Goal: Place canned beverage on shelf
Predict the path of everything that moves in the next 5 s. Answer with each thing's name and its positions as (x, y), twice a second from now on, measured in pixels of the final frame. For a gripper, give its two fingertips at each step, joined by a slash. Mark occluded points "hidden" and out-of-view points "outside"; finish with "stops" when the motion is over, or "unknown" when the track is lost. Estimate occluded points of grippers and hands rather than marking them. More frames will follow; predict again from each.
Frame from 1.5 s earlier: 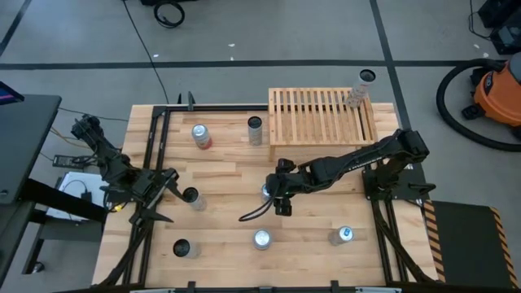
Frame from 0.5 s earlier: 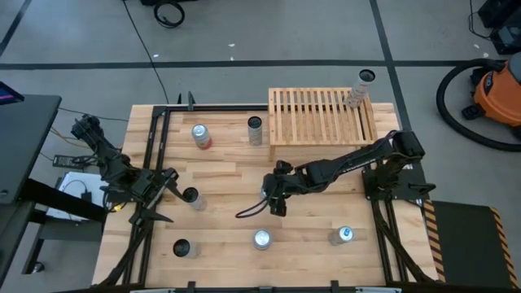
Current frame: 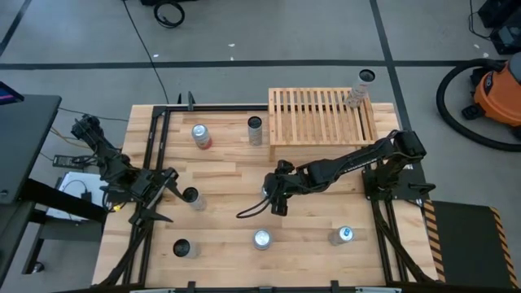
slim teal and orange can: (268, 195) (274, 174) (279, 154) (305, 118) (323, 97) (331, 92) (332, 94) (332, 96) (335, 96) stops
robot's right gripper: (266, 196)/(269, 183) (267, 193)/(271, 180) (273, 161)/(280, 147) (303, 116)/(313, 105) (323, 92)/(336, 85) (331, 85)/(345, 79) (327, 88)/(340, 82) (326, 92)/(339, 86) (330, 91)/(343, 86) stops

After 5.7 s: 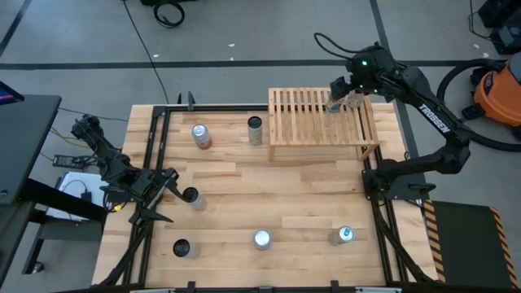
robot's right gripper: (335, 83)/(350, 77) (336, 86)/(349, 80) (330, 95)/(341, 89) (324, 120)/(332, 113) (314, 144)/(320, 135) (300, 158)/(303, 146) (287, 163)/(289, 148) (283, 159)/(290, 142) (275, 177)/(282, 155) (274, 199)/(277, 176) (277, 220)/(274, 196)

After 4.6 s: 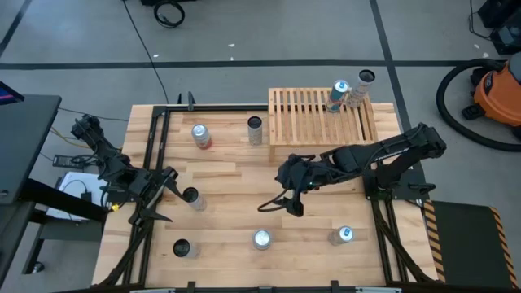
silver can with red base: (261, 239) (261, 239) (261, 239) (261, 239) (261, 239) (261, 239) (261, 239) (262, 240) (263, 240) (261, 229) (265, 188)
robot's right gripper: (273, 202)/(276, 180) (277, 221)/(274, 197) (273, 231)/(267, 206) (272, 245)/(261, 222) (268, 250)/(255, 228) (266, 253)/(254, 231) (267, 254)/(255, 233) (267, 252)/(256, 231) (266, 249)/(258, 232) (265, 238)/(259, 221) (262, 194)/(260, 174)

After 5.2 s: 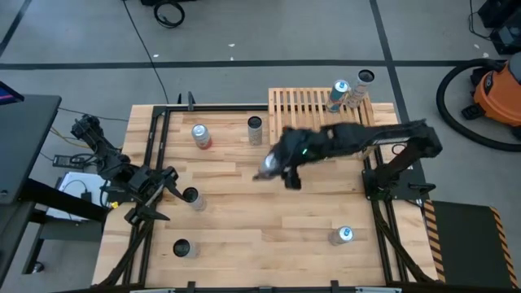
silver can with red base: (269, 166) (291, 122) (306, 101) (311, 97) stops
robot's right gripper: (270, 173)/(270, 153) (292, 127)/(297, 109) (304, 100)/(312, 85) (310, 100)/(318, 87) (308, 101)/(315, 88) (307, 102)/(315, 88) (309, 96)/(318, 81) (308, 92)/(318, 77) (300, 103)/(307, 86) (291, 144)/(291, 123) (291, 182)/(285, 159)

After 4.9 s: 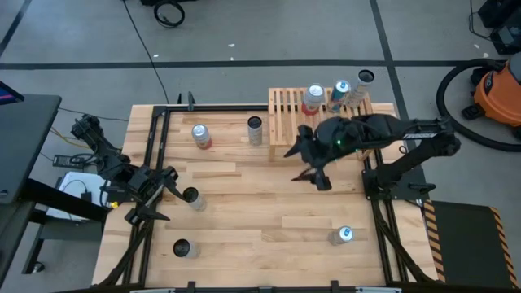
robot's left gripper: (185, 201)/(170, 221) (185, 200)/(170, 221) (185, 199)/(171, 219) (185, 199)/(171, 219) (187, 199)/(173, 220) (187, 195)/(174, 216) (188, 192)/(176, 212) stops
robot's right gripper: (291, 180)/(285, 157) (288, 187)/(282, 164) (283, 186)/(277, 162) (283, 186)/(278, 163) (283, 186)/(278, 163) (282, 186)/(279, 163) (282, 186)/(279, 163) (280, 185)/(277, 162) (280, 185)/(277, 162) (281, 186)/(277, 162) (278, 179)/(277, 155)

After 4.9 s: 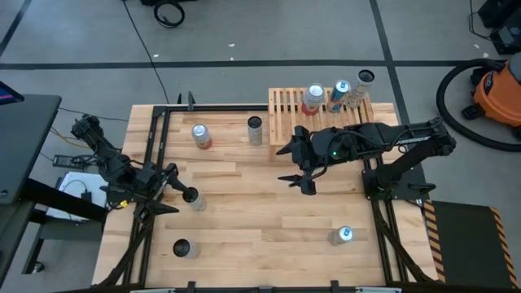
robot's left gripper: (191, 193)/(179, 212) (191, 191)/(180, 210) (192, 189)/(182, 207) (193, 181)/(186, 199) (197, 184)/(191, 202) (202, 185)/(199, 204) (197, 178)/(199, 196) (195, 183)/(200, 197) (193, 184)/(200, 195) (186, 182)/(195, 192) (186, 189)/(196, 199)

